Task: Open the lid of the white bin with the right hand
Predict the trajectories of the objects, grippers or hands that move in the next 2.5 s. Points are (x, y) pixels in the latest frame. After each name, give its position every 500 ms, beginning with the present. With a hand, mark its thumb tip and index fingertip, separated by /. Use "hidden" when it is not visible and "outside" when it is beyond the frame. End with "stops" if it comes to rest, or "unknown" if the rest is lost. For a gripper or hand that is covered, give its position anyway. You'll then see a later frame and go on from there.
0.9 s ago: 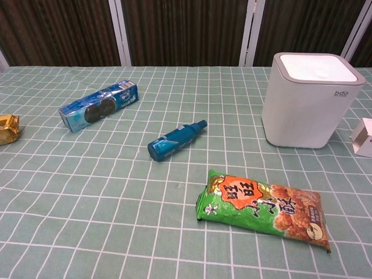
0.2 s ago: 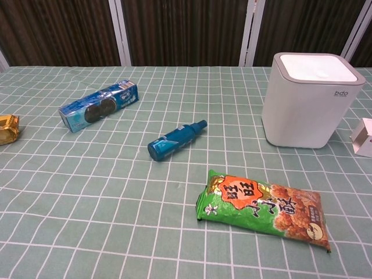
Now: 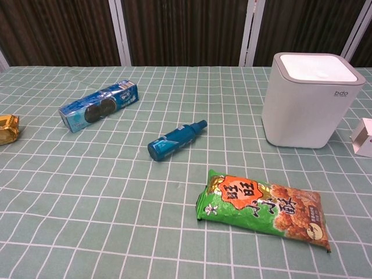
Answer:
white bin lid: (318, 67) (318, 67) (318, 67) (318, 67) (320, 66) (315, 40)
black robot hand: outside outside (363, 110)/(327, 73) (356, 117)/(322, 77) (357, 114)/(325, 72) outside

